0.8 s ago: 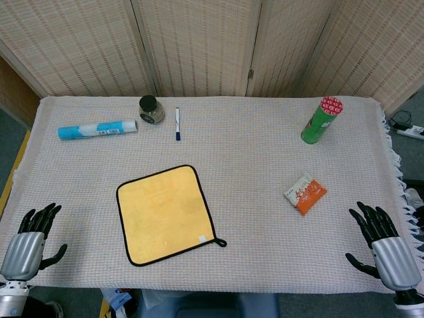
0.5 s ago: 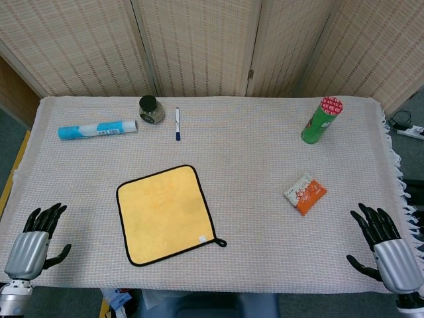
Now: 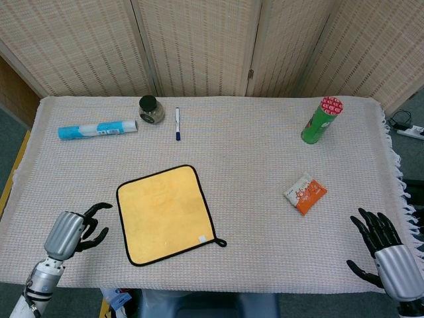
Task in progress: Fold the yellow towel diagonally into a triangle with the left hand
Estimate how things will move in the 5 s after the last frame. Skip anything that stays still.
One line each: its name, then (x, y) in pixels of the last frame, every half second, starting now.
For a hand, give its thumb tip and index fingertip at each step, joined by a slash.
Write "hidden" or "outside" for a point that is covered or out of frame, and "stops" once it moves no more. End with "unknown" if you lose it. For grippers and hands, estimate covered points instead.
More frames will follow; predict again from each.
yellow towel with dark backing: (166, 215) (166, 215) (166, 215) (166, 215) (166, 215) (166, 215) (166, 215) (166, 216) (166, 217) (164, 220) (162, 226)
left robot hand: (107, 228)/(112, 206) (144, 202)/(153, 189) (157, 185)/(166, 168) (170, 182)/(181, 164) (176, 178)/(186, 163) (181, 178)/(190, 165) (184, 177)/(191, 168) (183, 176)/(189, 171) (182, 178)/(186, 176) (169, 188)/(173, 184) (158, 211)/(163, 207)
right robot hand: (347, 261)/(351, 217) (350, 255)/(355, 211) (364, 252)/(375, 207) (376, 252)/(392, 206) (377, 249)/(393, 204) (378, 250)/(394, 204) (377, 251)/(393, 205) (374, 252)/(388, 206) (370, 254)/(382, 209) (371, 259)/(385, 213) (377, 265)/(396, 219)

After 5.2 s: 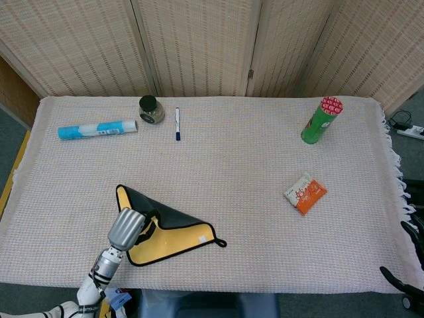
left robot hand: (154, 223)/(159, 219) (148, 240)/(153, 235) (143, 251)/(150, 240) (137, 261)/(148, 237) (126, 252)/(135, 237) (118, 232)/(126, 217) (116, 220)/(122, 210) (112, 215)/(118, 207) (103, 207)/(108, 183) (77, 212)/(75, 183) (45, 245)/(31, 207)
right robot hand: (380, 268)/(401, 222) (375, 272)/(394, 227) (371, 273)/(388, 228) (369, 273)/(385, 228) (365, 271)/(379, 226) (364, 267)/(377, 222) (361, 264)/(374, 218) (360, 265)/(371, 219) (358, 267)/(368, 221) (356, 269)/(364, 223) (351, 267)/(357, 222)

